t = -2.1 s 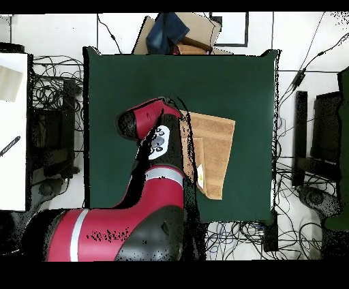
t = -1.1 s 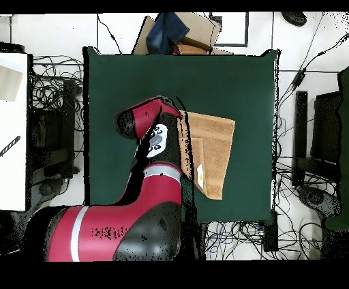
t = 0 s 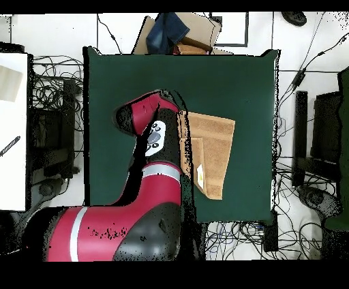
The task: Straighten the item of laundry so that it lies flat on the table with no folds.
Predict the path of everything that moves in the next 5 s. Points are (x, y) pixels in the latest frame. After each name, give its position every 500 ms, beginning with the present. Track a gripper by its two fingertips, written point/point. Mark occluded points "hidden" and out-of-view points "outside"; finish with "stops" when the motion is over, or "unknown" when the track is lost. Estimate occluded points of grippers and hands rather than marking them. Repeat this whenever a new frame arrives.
gripper: (167, 139)/(175, 138) (171, 140)/(171, 140) (171, 140)/(171, 140) (171, 140)/(171, 140) (171, 142)/(171, 142) (170, 160)/(170, 160) (170, 175)/(170, 175) (170, 164)/(170, 164) (167, 153)/(167, 153) (163, 154)/(172, 153) (163, 154)/(172, 153)

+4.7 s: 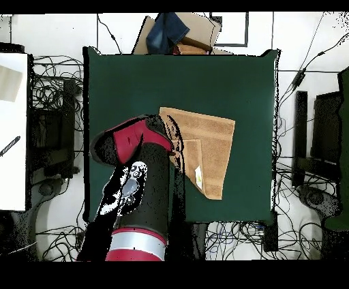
gripper: (163, 154)/(172, 153) (163, 153)/(173, 152) (163, 150)/(172, 149) (163, 149)/(172, 148) (166, 150)/(175, 150) (163, 143)/(173, 143) (162, 140)/(171, 139) (161, 138)/(170, 138) (160, 137)/(169, 136) (160, 139)/(169, 139) (160, 140)/(169, 140)

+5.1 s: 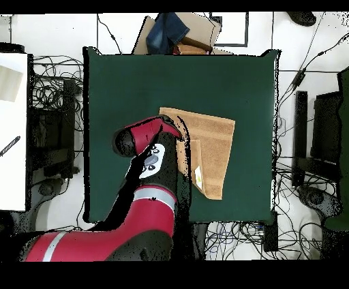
gripper: (160, 141)/(169, 140) (160, 140)/(169, 139) (158, 135)/(168, 134) (161, 130)/(170, 129) (166, 128)/(174, 128) (167, 131)/(176, 131) (171, 134)/(180, 134) (175, 135)/(184, 135) (173, 131)/(182, 131) stops

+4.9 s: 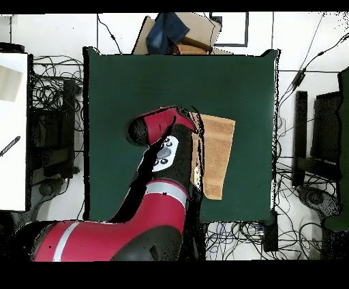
gripper: (173, 130)/(182, 130) (172, 128)/(182, 128) (167, 124)/(176, 123) (164, 127)/(173, 126) (166, 136)/(176, 136) (166, 136)/(176, 136) (166, 137)/(176, 137) (166, 137)/(176, 137) (165, 139)/(174, 138) (165, 142)/(174, 142) (165, 142)/(174, 141)

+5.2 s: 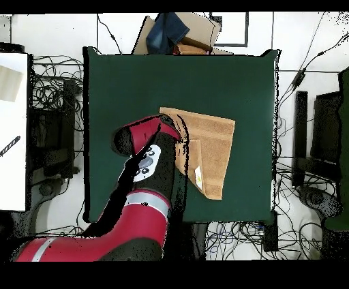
gripper: (163, 142)/(172, 141) (159, 140)/(169, 140) (160, 142)/(169, 142) (161, 144)/(170, 143) (161, 144)/(170, 143) (160, 140)/(169, 139) (159, 135)/(168, 135) (160, 138)/(168, 137) stops

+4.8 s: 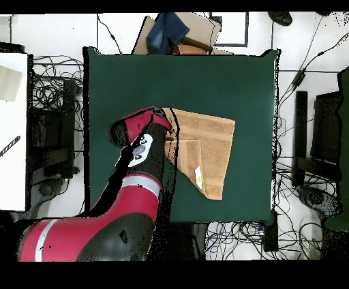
gripper: (160, 139)/(169, 139) (160, 140)/(169, 139) (160, 140)/(169, 140) (161, 143)/(170, 143) (161, 143)/(170, 143) (161, 143)/(170, 142) (161, 143)/(170, 142) (161, 143)/(170, 142) (161, 143)/(170, 142) (162, 143)/(169, 143) (166, 144)/(166, 144)

